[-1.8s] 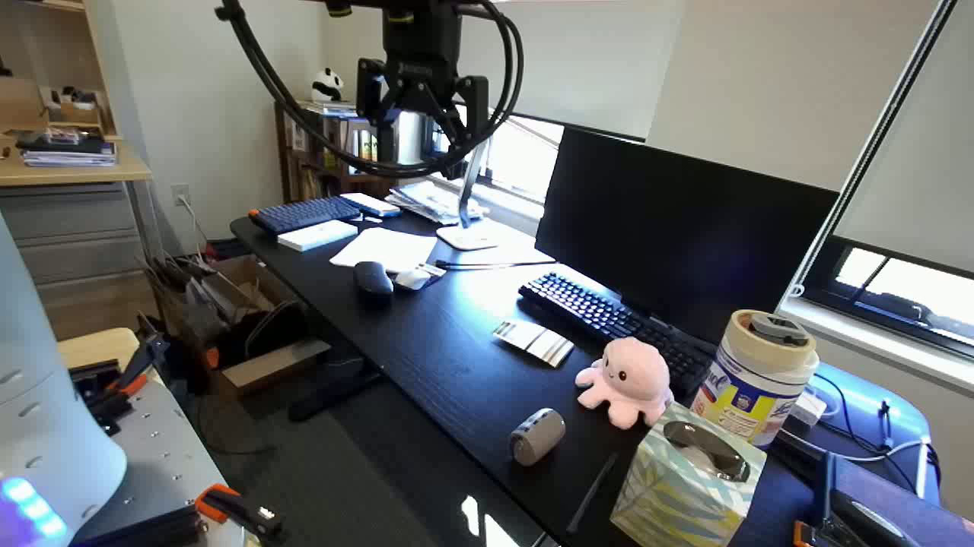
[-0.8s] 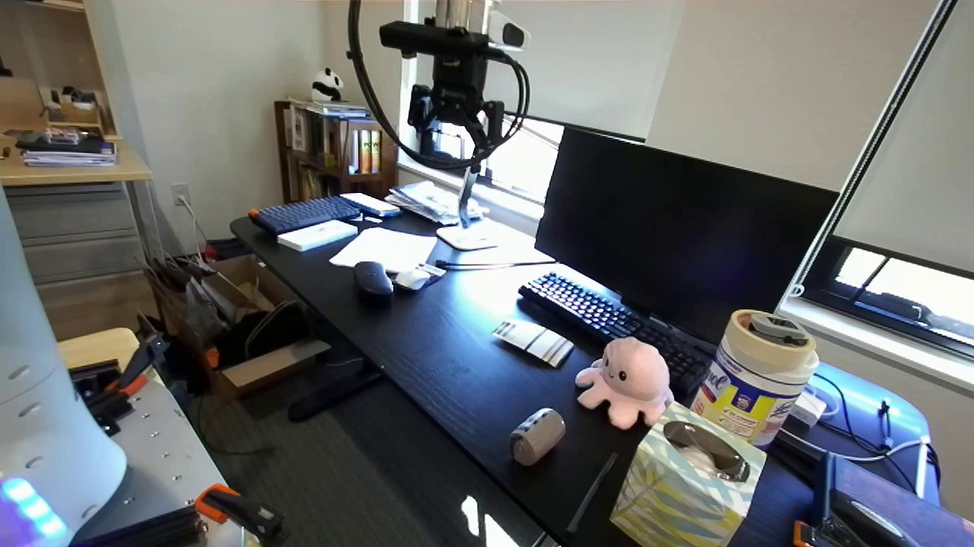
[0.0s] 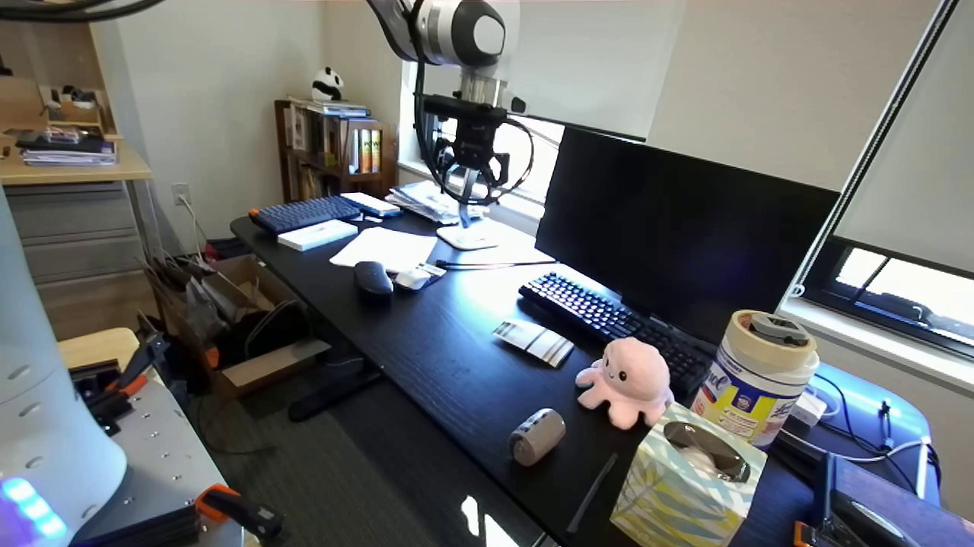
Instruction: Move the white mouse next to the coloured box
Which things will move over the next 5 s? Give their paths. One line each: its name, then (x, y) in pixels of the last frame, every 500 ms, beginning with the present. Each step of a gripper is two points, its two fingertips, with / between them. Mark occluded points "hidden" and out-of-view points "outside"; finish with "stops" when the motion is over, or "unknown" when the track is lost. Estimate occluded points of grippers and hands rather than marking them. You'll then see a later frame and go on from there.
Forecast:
gripper: (485, 206)/(446, 195) (485, 204)/(446, 194) (468, 225)/(430, 213) (452, 249)/(419, 237) (458, 265)/(428, 253) (435, 262)/(405, 250) (429, 272)/(400, 263) (435, 283)/(407, 275) (435, 283)/(418, 278) (433, 280)/(429, 278) (438, 277)/(423, 272)

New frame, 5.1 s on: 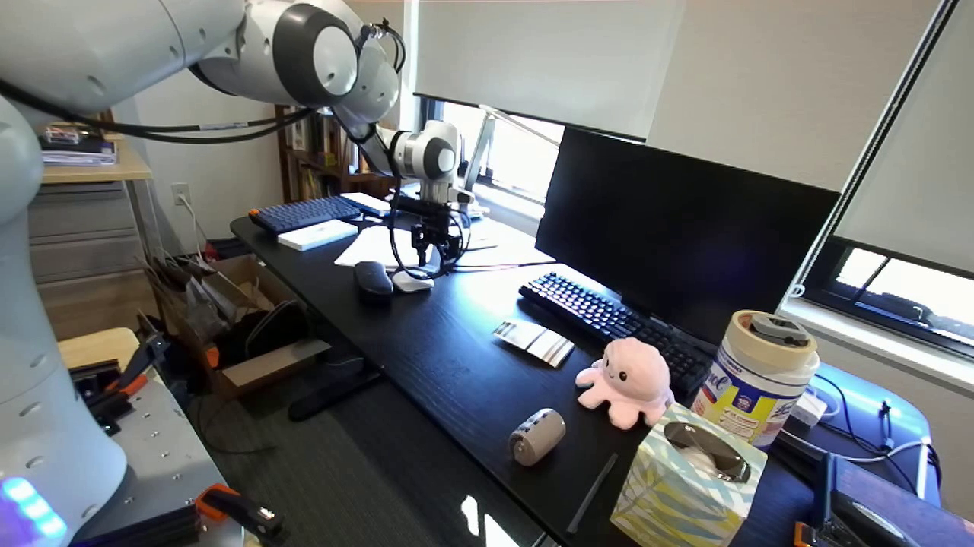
white computer mouse: (412, 281) (412, 281) (412, 281) (412, 281) (412, 281) (412, 281) (412, 281) (414, 281) (432, 262) (452, 239) (455, 234)
gripper: (442, 274)/(424, 268) (434, 254)/(413, 243) (397, 254)/(388, 241) (393, 260)/(385, 248) (416, 278)/(404, 264) (414, 289)/(405, 272) (409, 288)/(402, 272) (407, 287)/(403, 275) (426, 271)/(417, 260) (461, 247)/(443, 238) (470, 241)/(449, 233)

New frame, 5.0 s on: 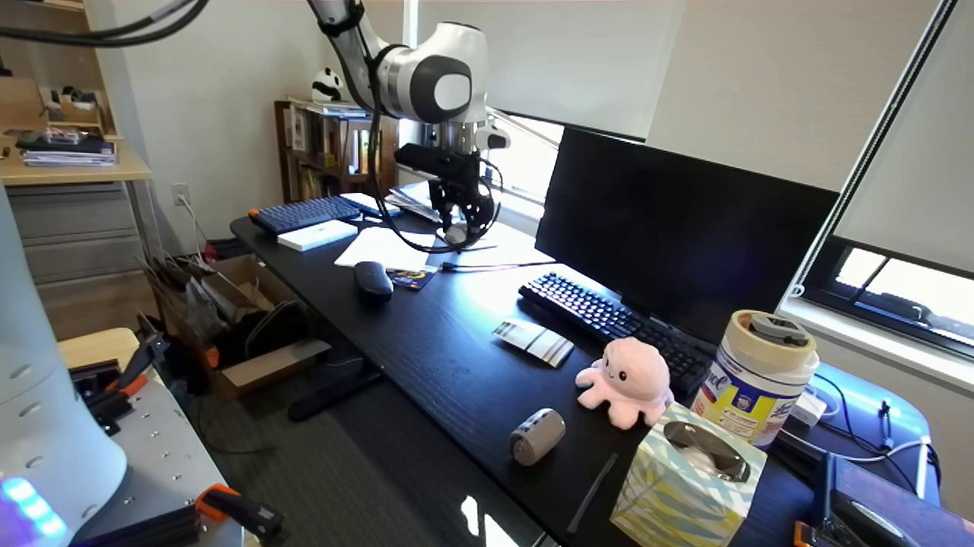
white computer mouse: (455, 234) (476, 252) (520, 333) (561, 383) (567, 401) (565, 411) (569, 431) (572, 446) (567, 445) (561, 444) (550, 445)
grey cylindrical speaker: (537, 436) (537, 436) (537, 436) (537, 436) (537, 436) (537, 436) (536, 436) (535, 435) (531, 432) (526, 429) (517, 426)
gripper: (470, 241)/(449, 233) (488, 257)/(465, 249) (539, 335)/(506, 325) (597, 408)/(547, 392) (578, 405)/(535, 386) (580, 422)/(538, 404) (589, 445)/(548, 428) (593, 468)/(552, 450) (583, 462)/(544, 445) (581, 461)/(542, 444) (568, 465)/(530, 447)

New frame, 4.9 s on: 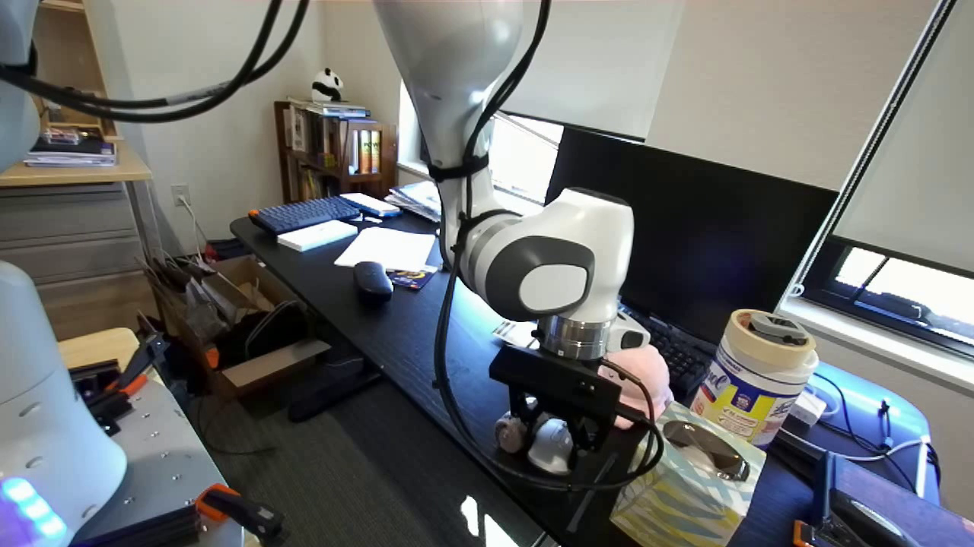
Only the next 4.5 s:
white computer mouse: (552, 445) (543, 444) (534, 445) (524, 440) (540, 455) (542, 456) (543, 454) (549, 452) stops
grey cylindrical speaker: (519, 427) (511, 422) (505, 418) (498, 412) stops
gripper: (571, 464)/(533, 446) (560, 463)/(523, 444) (550, 464)/(514, 444) (539, 457)/(505, 438) (556, 475)/(521, 451) (562, 479)/(526, 454) (557, 471)/(522, 448) (565, 469)/(530, 447) (575, 470)/(522, 437) (624, 450)/(562, 416)

